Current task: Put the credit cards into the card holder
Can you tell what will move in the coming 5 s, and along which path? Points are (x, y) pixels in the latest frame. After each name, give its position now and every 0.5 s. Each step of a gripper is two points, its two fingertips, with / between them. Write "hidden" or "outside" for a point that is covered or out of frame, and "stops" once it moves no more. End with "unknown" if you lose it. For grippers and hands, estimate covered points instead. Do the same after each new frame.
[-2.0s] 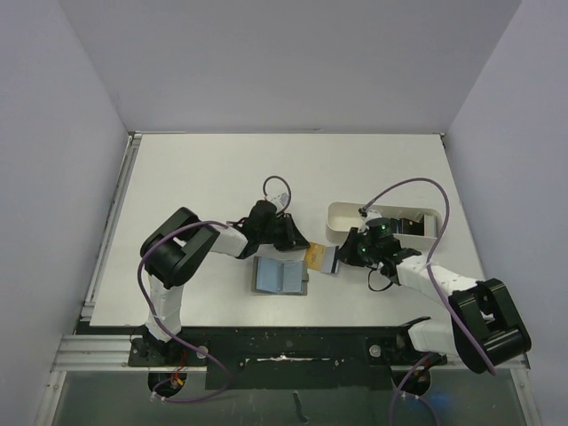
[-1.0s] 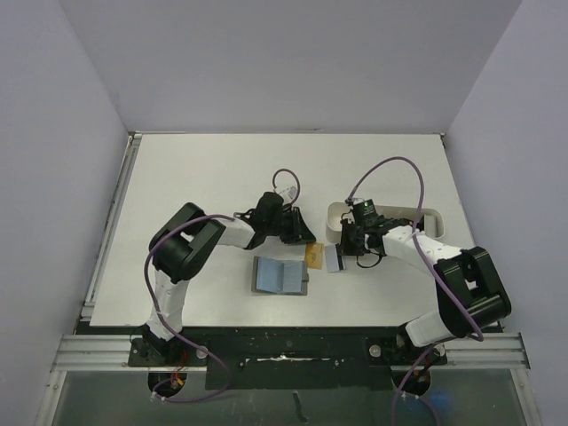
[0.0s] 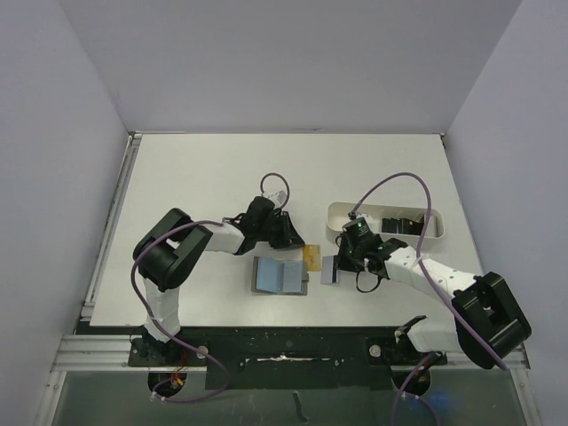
robot's left gripper: (303, 245)/(304, 244) (303, 255)/(304, 254) (304, 256)/(305, 255) (310, 258)/(312, 257) (314, 261)/(317, 260) (313, 260)/(323, 257) (312, 260)/(323, 257) (311, 260)/(322, 257) (310, 260)/(322, 257) (308, 260)/(321, 257) (305, 260)/(318, 257)
robot's right gripper: (336, 266)/(336, 266) (332, 264)/(332, 264) (331, 261)/(331, 261) (334, 257)/(334, 257) (336, 258)/(336, 258) (337, 260)/(337, 260) (337, 257)/(337, 257) (332, 262)/(332, 262) (331, 261)/(331, 261) (329, 260)/(329, 260) (326, 261)/(326, 261)

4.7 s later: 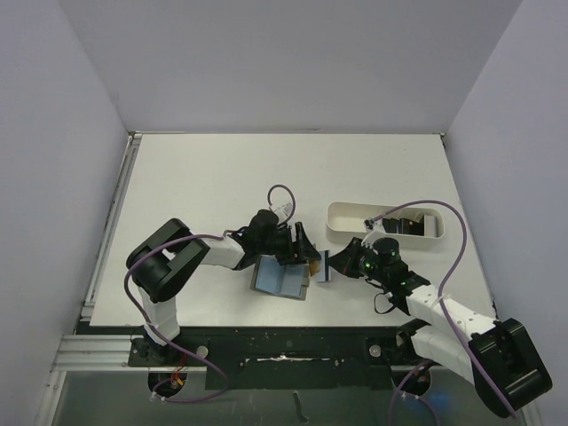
gold credit card: (313, 260) (311, 260) (309, 259) (306, 259) (303, 258) (299, 256) (295, 253) (288, 250) (269, 253) (263, 285) (268, 283)
silver card with black stripe: (323, 266) (320, 266) (320, 269) (317, 266) (313, 266) (311, 265) (312, 261) (310, 258) (295, 264) (294, 270) (295, 271)
robot's left gripper: (306, 260)/(319, 257) (304, 260)/(316, 257) (303, 260)/(315, 257) (300, 261)/(312, 257) (297, 260)/(309, 257) (296, 259)/(303, 257) (294, 260)/(294, 260) (287, 247)/(287, 247) (265, 253)/(265, 253) (259, 285)/(259, 285) (264, 281)/(264, 281)
robot's right gripper: (327, 261)/(327, 261) (324, 261)/(324, 261) (324, 263)/(324, 263) (321, 260)/(321, 260) (317, 261)/(317, 261) (313, 260)/(313, 260) (312, 262)/(312, 262) (317, 250)/(317, 250) (298, 258)/(298, 258) (298, 263)/(298, 263) (299, 265)/(299, 265)

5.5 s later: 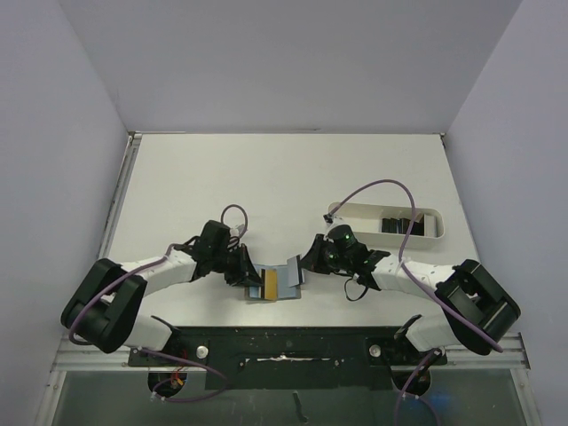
blue-grey open card holder: (272, 282) (273, 282) (275, 281) (277, 281) (279, 283) (281, 281) (286, 280) (293, 279) (298, 277) stops
gold credit card: (269, 284) (271, 281) (273, 279) (273, 280) (277, 283) (280, 280) (286, 278) (292, 277) (297, 276) (299, 275) (304, 274)
silver card with black stripe: (296, 271) (296, 271) (298, 271) (300, 271) (301, 271) (303, 272) (307, 276) (313, 276) (322, 272) (336, 276) (330, 273)
robot's left gripper: (263, 284)/(263, 284) (264, 281)/(264, 281) (267, 278)/(267, 278) (267, 280)/(267, 280) (271, 284)/(271, 284) (272, 281)/(272, 281) (278, 278)/(278, 278) (288, 278)/(288, 278) (291, 277)/(291, 277) (292, 276)/(292, 276) (299, 276)/(299, 276)
robot's right gripper: (300, 264)/(300, 264) (302, 265)/(302, 265) (304, 265)/(304, 265) (305, 264)/(305, 264) (306, 265)/(306, 265) (307, 267)/(307, 267) (318, 269)/(318, 269) (316, 277)/(316, 277) (329, 262)/(329, 262) (339, 270)/(339, 270) (329, 267)/(329, 267)

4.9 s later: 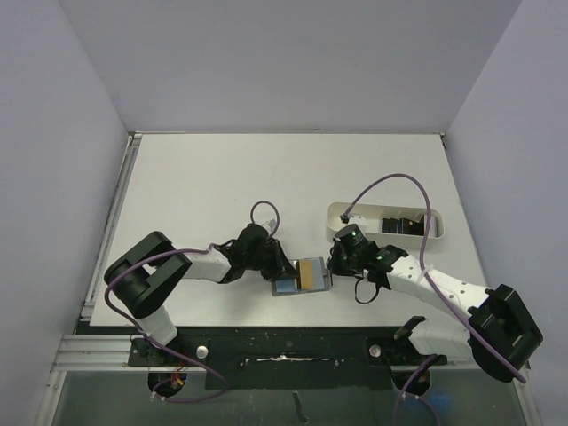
silver card with black stripe: (330, 272) (325, 276) (325, 275) (325, 272) (325, 266) (315, 268) (305, 274) stops
robot's left gripper: (298, 275)/(298, 275) (294, 273)/(300, 271) (300, 274)/(306, 273) (301, 275)/(309, 274) (285, 264)/(295, 261) (268, 272)/(275, 269) (268, 280)/(269, 280) (272, 284)/(272, 284) stops
robot's right gripper: (330, 267)/(330, 267) (326, 270)/(326, 270) (325, 269)/(325, 269) (335, 270)/(335, 270) (333, 260)/(333, 260) (310, 257)/(310, 257) (305, 267)/(305, 267) (309, 268)/(309, 268) (310, 267)/(310, 267) (310, 270)/(310, 270) (310, 271)/(310, 271)

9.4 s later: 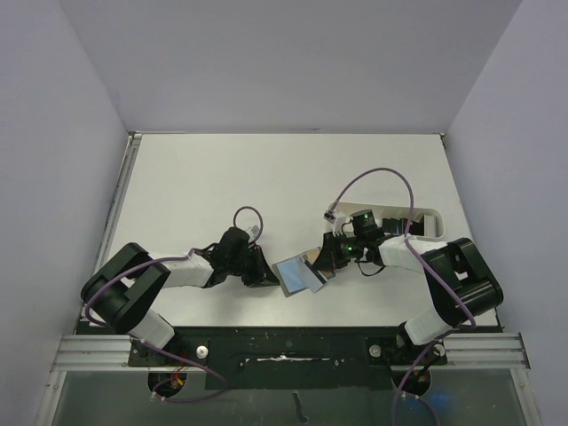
silver card with black stripe: (313, 276) (311, 273) (310, 271) (308, 270) (306, 270) (304, 271) (303, 273) (301, 274) (300, 276) (295, 278) (293, 279)
robot's left gripper: (278, 283)/(278, 283) (278, 283)/(279, 283) (277, 286)/(281, 283) (281, 286)/(282, 286) (281, 286)/(281, 286) (282, 286)/(282, 286) (282, 285)/(282, 285) (280, 284)/(280, 284) (274, 282)/(274, 282) (271, 282)/(272, 281) (275, 274)/(281, 270)
robot's right gripper: (313, 268)/(313, 268) (311, 265)/(311, 265) (308, 262)/(308, 262) (308, 260)/(308, 260) (307, 260)/(307, 260) (302, 263)/(304, 263) (298, 266)/(303, 265) (295, 267)/(304, 268) (294, 271)/(303, 271) (292, 271)/(299, 272) (307, 264)/(317, 264)

